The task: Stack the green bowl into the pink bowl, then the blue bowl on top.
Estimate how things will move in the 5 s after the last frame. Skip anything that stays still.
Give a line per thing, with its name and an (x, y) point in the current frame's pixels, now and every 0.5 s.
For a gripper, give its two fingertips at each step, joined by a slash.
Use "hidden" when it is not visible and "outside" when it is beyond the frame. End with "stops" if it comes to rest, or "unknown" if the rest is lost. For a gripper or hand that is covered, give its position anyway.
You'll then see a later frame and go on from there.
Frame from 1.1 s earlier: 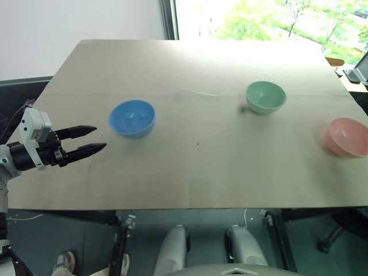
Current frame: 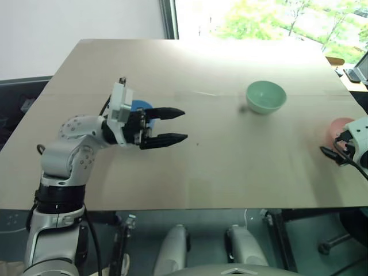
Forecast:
pink bowl: (348, 137) (331, 134) (234, 128) (237, 126) (237, 126) (234, 126) stops
green bowl: (266, 97) (266, 97) (266, 97) (266, 97) (266, 97) (266, 97) (263, 98) (250, 100) (236, 103) (237, 122) (235, 124)
left gripper: (185, 113)/(188, 136) (184, 116)/(188, 138) (176, 120)/(181, 140) (174, 120)/(179, 140) (176, 116)/(182, 137) (180, 110)/(186, 131) (179, 109)/(188, 128) (177, 109)/(185, 128) (174, 109)/(183, 127) (156, 96)/(171, 111) (133, 117)/(143, 132)
right gripper: (339, 133)/(320, 147) (321, 138)/(313, 145) (225, 139)/(216, 147) (229, 137)/(221, 145) (244, 126)/(235, 137) (265, 107)/(255, 124) (268, 99)/(258, 117) (252, 107)/(244, 121) (236, 115)/(229, 125) (232, 95)/(223, 127) (249, 97)/(233, 127)

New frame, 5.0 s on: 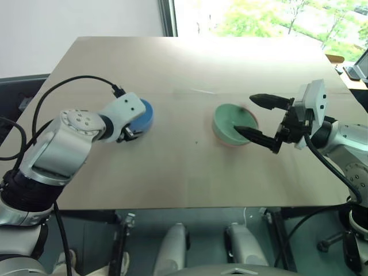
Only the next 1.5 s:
blue bowl: (132, 118) (148, 108) (206, 99) (250, 103)
left gripper: (133, 117)/(143, 132) (155, 116)/(160, 124) (208, 110)/(209, 119) (247, 110)/(243, 121)
right gripper: (249, 97)/(233, 127) (254, 101)/(238, 131) (273, 113)/(253, 141) (290, 122)/(266, 148)

